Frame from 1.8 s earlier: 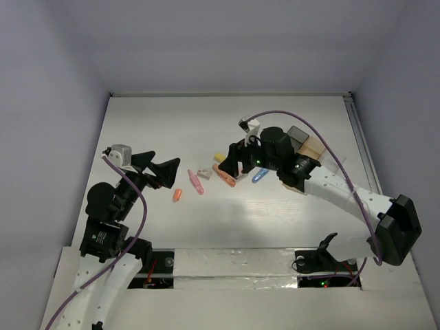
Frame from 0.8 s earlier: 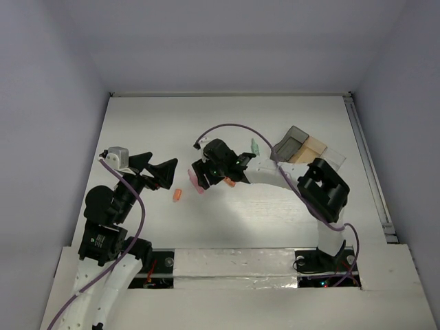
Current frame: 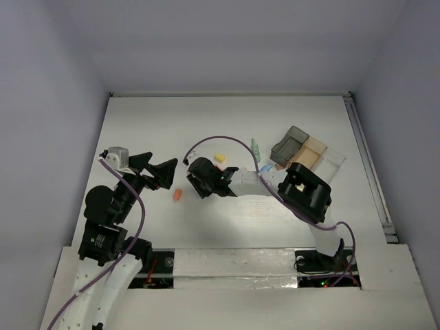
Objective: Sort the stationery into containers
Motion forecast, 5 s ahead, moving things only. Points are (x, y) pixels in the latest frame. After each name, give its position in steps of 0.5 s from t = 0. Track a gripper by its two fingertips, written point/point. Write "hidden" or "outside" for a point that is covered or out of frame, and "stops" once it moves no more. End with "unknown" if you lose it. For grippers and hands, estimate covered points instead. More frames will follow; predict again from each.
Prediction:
pink highlighter: hidden hidden (205, 149) (203, 168) (199, 173) (197, 169) (195, 164) (193, 159) (193, 161) (194, 164) (201, 168)
robot's left gripper: (152, 152)/(176, 158) (152, 152)/(177, 157) (175, 162)/(189, 164) (188, 164)/(197, 164) (195, 163)/(199, 163) (185, 164)/(201, 165) (185, 171)/(197, 171) (189, 166)/(199, 168) (191, 164)/(197, 166) (194, 167)/(197, 167) (201, 176)/(203, 177)
robot's right gripper: (199, 191)/(204, 187) (202, 176)/(205, 174) (215, 159)/(219, 157) (214, 182)/(216, 180) (210, 186)/(212, 184) (211, 184)/(213, 182) (207, 172)/(210, 170) (204, 174)/(206, 173) (203, 176)/(205, 176) (204, 176)/(207, 176) (212, 151)/(215, 152)

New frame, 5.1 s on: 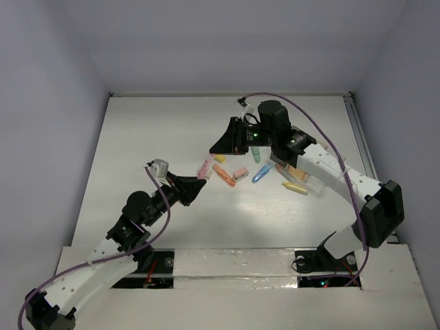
pink highlighter: (204, 168) (207, 169) (207, 169) (205, 169) (202, 169) (201, 168) (201, 169) (201, 176) (200, 182) (200, 186) (204, 188)
robot's left gripper: (203, 178)/(205, 179) (207, 180)/(209, 181) (205, 179)/(207, 180) (205, 180)/(207, 181) (200, 176)/(202, 177) (201, 176)/(203, 176) (201, 173)/(203, 174) (201, 181)/(204, 182) (198, 188)/(201, 189) (198, 190)/(201, 191) (184, 158)/(196, 161)
robot's right gripper: (211, 149)/(213, 149) (210, 148)/(212, 149) (211, 150)/(213, 151) (206, 152)/(209, 152) (200, 160)/(203, 160) (199, 160)/(202, 160) (199, 160)/(202, 160) (200, 170)/(203, 170) (200, 179)/(203, 179) (200, 184)/(203, 184) (198, 193)/(201, 192)

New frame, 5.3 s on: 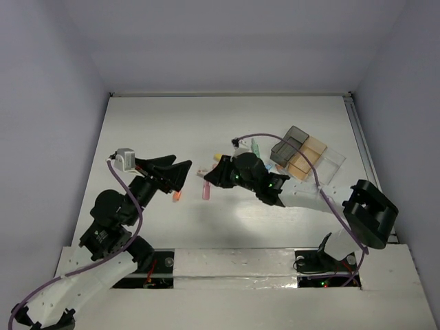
pink highlighter: (206, 188) (282, 136) (305, 162) (303, 164) (301, 166) hidden hidden hidden hidden hidden hidden
robot's left gripper: (176, 155)/(190, 160) (185, 167)/(203, 173) (194, 175)/(211, 182) (195, 175)/(212, 182) (197, 176)/(215, 182) (192, 178)/(210, 181) (186, 183)/(202, 184) (185, 185)/(201, 185) (183, 186)/(199, 185) (192, 179)/(206, 178) (208, 175)/(217, 174)
robot's right gripper: (205, 176)/(208, 177) (284, 125)/(288, 127) (311, 150)/(314, 153) (307, 148)/(317, 153) (282, 146)/(284, 147) (232, 160)/(238, 158) (218, 171)/(228, 167) (219, 179)/(229, 174) (224, 179)/(228, 177) (222, 174)/(225, 171) (225, 187)/(228, 183)

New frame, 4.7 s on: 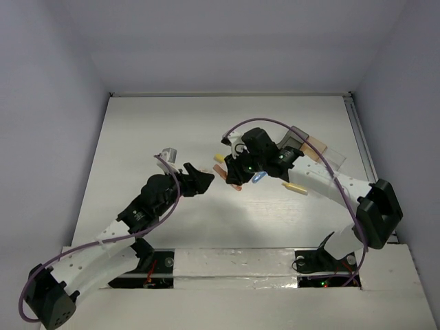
orange highlighter: (228, 177) (225, 188) (225, 188) (223, 183) (219, 178) (211, 165) (210, 161) (208, 156) (208, 158) (206, 163) (206, 165)
robot's left gripper: (200, 176)/(212, 175) (211, 174)/(217, 174) (213, 174)/(218, 174) (215, 173)/(217, 173) (209, 168)/(210, 168) (206, 160)/(207, 160) (205, 158)/(207, 158) (201, 150)/(203, 150) (203, 154)/(204, 153) (202, 156)/(202, 156) (202, 160)/(202, 160)
robot's right gripper: (226, 181)/(229, 178) (223, 191)/(225, 187) (223, 192)/(225, 187) (223, 187)/(226, 183) (220, 181)/(222, 176) (217, 183)/(223, 172) (218, 190)/(227, 174) (219, 190)/(228, 173) (214, 182)/(216, 172) (203, 178)/(205, 170) (203, 182)/(203, 171)

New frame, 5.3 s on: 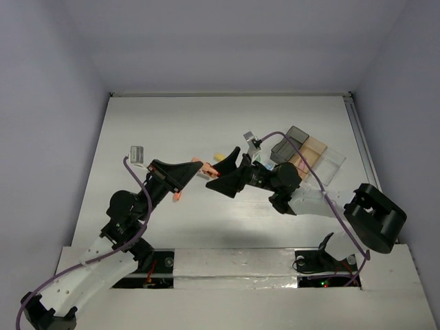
orange highlighter: (206, 167) (204, 168) (204, 168) (203, 165) (201, 161) (200, 159) (202, 158) (203, 157) (198, 156) (210, 156) (238, 138)
robot's left gripper: (201, 161)/(201, 161) (200, 161)/(200, 161) (199, 162)/(200, 161) (199, 162)/(200, 162) (197, 156)/(198, 156) (197, 155)/(198, 155) (204, 159)/(205, 160) (204, 154)/(205, 154) (198, 153)/(198, 153) (208, 162)/(210, 163) (196, 174)/(211, 176)
robot's right gripper: (206, 182)/(204, 170) (207, 182)/(206, 173) (210, 181)/(209, 178) (213, 181)/(213, 178) (207, 173)/(208, 172) (204, 174)/(204, 172) (202, 170)/(202, 169) (199, 166)/(199, 164) (192, 164)/(193, 162) (205, 165)/(206, 164) (224, 142)/(225, 141)

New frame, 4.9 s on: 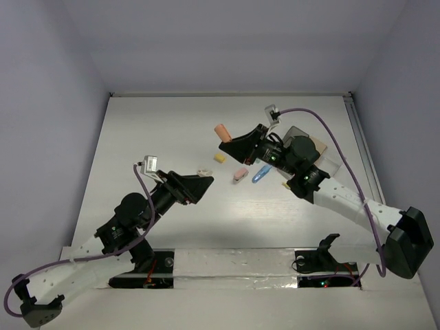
orange highlighter: (225, 138) (286, 139) (301, 149) (302, 159) (297, 163) (297, 163) hidden hidden hidden (300, 162) (300, 162)
blue highlighter: (262, 173) (262, 173) (262, 173) (262, 173) (262, 173) (262, 173) (262, 173) (260, 173) (261, 175) (258, 184) (245, 192)
green highlighter: (255, 151) (255, 151) (255, 151) (255, 151) (255, 151) (255, 151) (255, 151) (255, 151) (251, 149) (245, 148) (244, 148)
robot's left gripper: (199, 175)/(213, 177) (194, 172)/(211, 176) (206, 181)/(224, 190) (208, 181)/(225, 191) (209, 182)/(226, 191) (214, 183)/(229, 190) (218, 184)/(230, 190) (217, 184)/(229, 189) (215, 183)/(227, 188) (216, 181)/(228, 185) (218, 179)/(225, 179)
robot's right gripper: (220, 143)/(221, 142) (280, 135)/(282, 136) (302, 158)/(304, 160) (301, 160)/(305, 163) (299, 150)/(311, 159) (298, 160)/(298, 160) (260, 178)/(276, 180) (255, 170)/(269, 172) (256, 172)/(264, 173) (262, 176)/(267, 176) (236, 200)/(239, 197)

